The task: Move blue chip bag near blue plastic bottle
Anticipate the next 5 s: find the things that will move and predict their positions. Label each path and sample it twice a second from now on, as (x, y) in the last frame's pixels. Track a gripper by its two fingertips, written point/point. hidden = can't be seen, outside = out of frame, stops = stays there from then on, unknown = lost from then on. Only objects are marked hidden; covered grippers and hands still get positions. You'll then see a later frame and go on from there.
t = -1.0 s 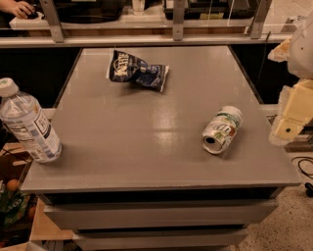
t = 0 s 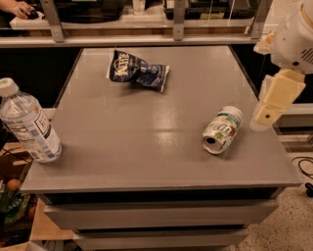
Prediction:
robot gripper: (258, 127)/(255, 49) (236, 111)/(236, 40) (224, 101)/(225, 34) (214, 98)/(219, 32) (188, 89)/(195, 27) (169, 76)/(177, 18) (153, 69)/(162, 16) (143, 74)/(155, 24) (135, 81)/(148, 35) (131, 82)/(141, 49) (133, 76)/(137, 61)

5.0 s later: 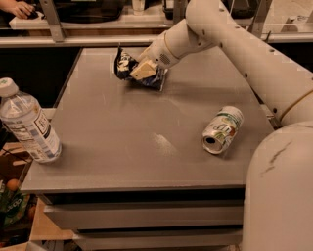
blue chip bag: (140, 71) (141, 73) (134, 70) (124, 70) (118, 70) (111, 83) (100, 93) (92, 99) (86, 105) (83, 110) (80, 115)
robot gripper: (133, 76)/(137, 61) (135, 72)/(138, 59) (131, 67)/(133, 55) (122, 67)/(123, 54) (116, 67)/(117, 54) (108, 80)/(108, 66) (95, 89)/(96, 76) (85, 96)/(87, 82) (77, 102)/(80, 89) (75, 108)/(78, 94) (73, 113)/(75, 99)

